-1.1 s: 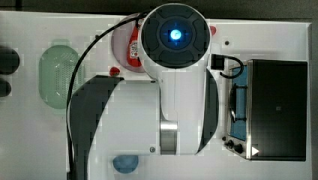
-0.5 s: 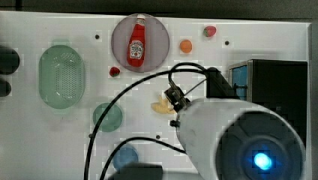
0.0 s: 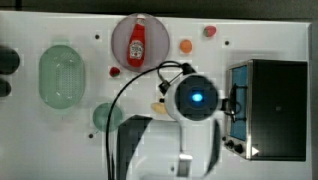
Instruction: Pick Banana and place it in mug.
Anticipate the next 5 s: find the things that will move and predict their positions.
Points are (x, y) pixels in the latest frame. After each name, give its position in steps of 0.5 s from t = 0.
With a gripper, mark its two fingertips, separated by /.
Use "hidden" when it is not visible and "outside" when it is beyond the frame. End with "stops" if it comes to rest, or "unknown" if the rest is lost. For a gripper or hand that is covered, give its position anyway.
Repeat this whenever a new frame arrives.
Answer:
peeled yellow banana: (164, 106) (164, 106) (164, 106) hidden hidden hidden (129, 107) hidden hidden hidden hidden
gripper: (185, 115)/(167, 94) (174, 116)/(157, 102) (175, 120)/(159, 109) (167, 109)/(159, 105) (169, 120)/(162, 115) (170, 99)/(159, 93) (134, 115)/(122, 108) (91, 131)/(83, 125) (98, 121)/(91, 115) (110, 123)/(96, 108) (115, 123)/(100, 105)

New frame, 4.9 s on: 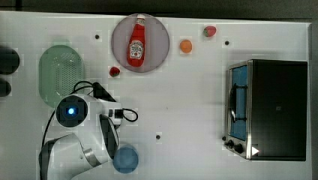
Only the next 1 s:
gripper: (112, 122)/(97, 106) (130, 118)/(113, 95) (176, 121)/(157, 90)

